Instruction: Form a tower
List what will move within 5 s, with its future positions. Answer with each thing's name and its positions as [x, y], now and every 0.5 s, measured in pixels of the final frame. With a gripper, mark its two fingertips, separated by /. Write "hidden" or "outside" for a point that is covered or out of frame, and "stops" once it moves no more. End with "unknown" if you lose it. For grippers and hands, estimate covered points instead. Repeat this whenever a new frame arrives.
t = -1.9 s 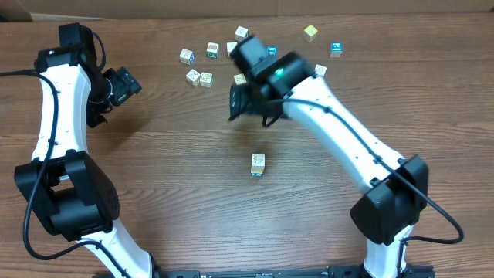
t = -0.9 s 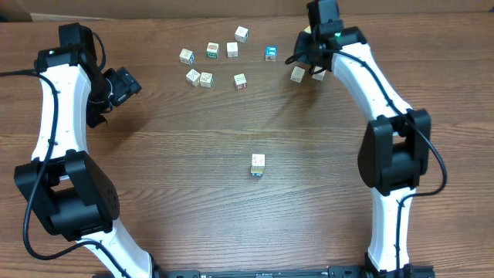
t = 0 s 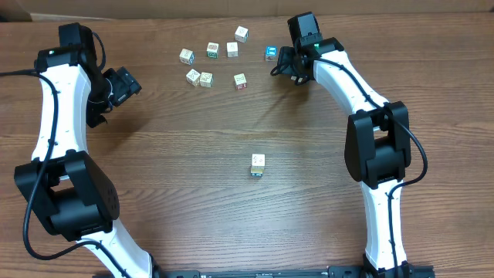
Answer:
wooden block with green face: [297, 74] hidden [296, 78] [300, 89] [305, 104] [301, 121] [286, 137] [288, 139] [291, 140] stops
robot's right gripper: [284, 66]/[304, 70] [285, 74]/[307, 78] [293, 74]/[303, 76] [299, 89]/[307, 90] [312, 82]/[321, 84] [292, 121]/[301, 121] [280, 131]/[292, 131] [279, 136]/[297, 136] [287, 137]/[299, 136] [279, 134]/[313, 135] [290, 131]/[309, 131]

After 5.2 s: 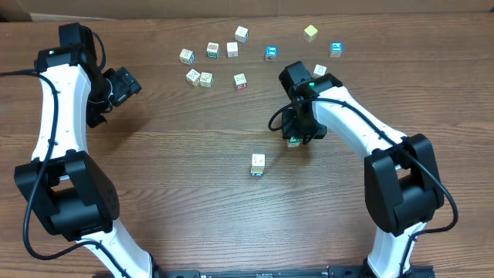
robot's right gripper: [289, 135]/[308, 134] [289, 138]/[307, 137] [290, 137]/[302, 137] [292, 139]/[301, 139] [290, 139]/[303, 139] [295, 140]/[304, 140] [301, 125]/[310, 126] [265, 141]/[274, 142] [253, 155]/[262, 155] [256, 157]/[265, 157] [257, 156]/[265, 156]

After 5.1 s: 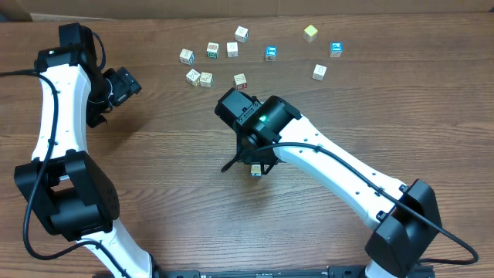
robot's left gripper: [107, 118]/[136, 94] [107, 118]/[136, 94] [107, 118]/[136, 94] [107, 118]/[136, 94] [107, 118]/[136, 94] [107, 118]/[136, 94] [107, 118]/[136, 94] [107, 118]/[136, 94] [107, 118]/[136, 94] [105, 109]/[134, 84] [148, 117]/[148, 117]
robot's right gripper: [257, 155]/[265, 155] [258, 156]/[266, 156] [257, 159]/[265, 159] [256, 159]/[266, 158] [254, 158]/[268, 158] [240, 156]/[277, 156] [241, 154]/[278, 154] [249, 127]/[287, 132] [326, 101]/[360, 118] [375, 94]/[405, 118] [376, 94]/[406, 118]

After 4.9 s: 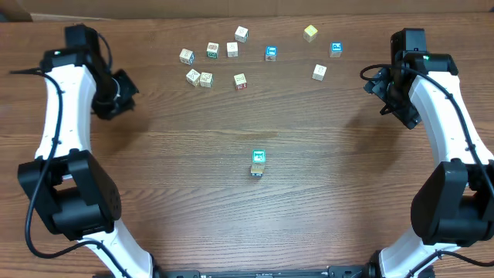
robot's left gripper: [135, 107]/[136, 107] [195, 141]/[195, 141] [229, 160]/[229, 160] [239, 170]/[239, 170] [245, 172]/[245, 172] [245, 172]/[245, 172] [246, 175]/[246, 175] [247, 176]/[247, 176] [248, 173]/[248, 173] [248, 173]/[248, 173] [221, 163]/[221, 163]

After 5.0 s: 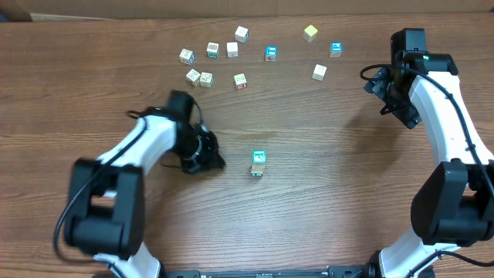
robot's left gripper: [221, 163]/[221, 163] [198, 162]/[228, 147] [196, 144]/[226, 132] [186, 77]/[223, 88] [176, 124]/[211, 131] [165, 150]/[200, 154] [155, 165]/[192, 165] [131, 164]/[170, 161] stops

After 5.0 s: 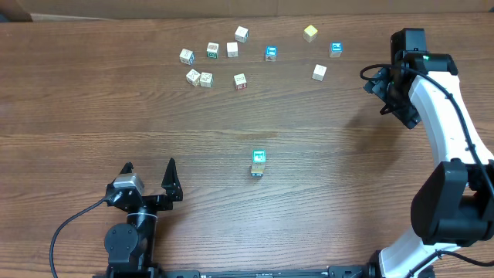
robot's right gripper: [376, 94]/[406, 118] [373, 85]/[404, 107] [350, 109]/[385, 118] [346, 157]/[380, 165] [345, 162]/[379, 168] [343, 167]/[377, 171] [344, 158]/[380, 157] [349, 156]/[387, 153] stops

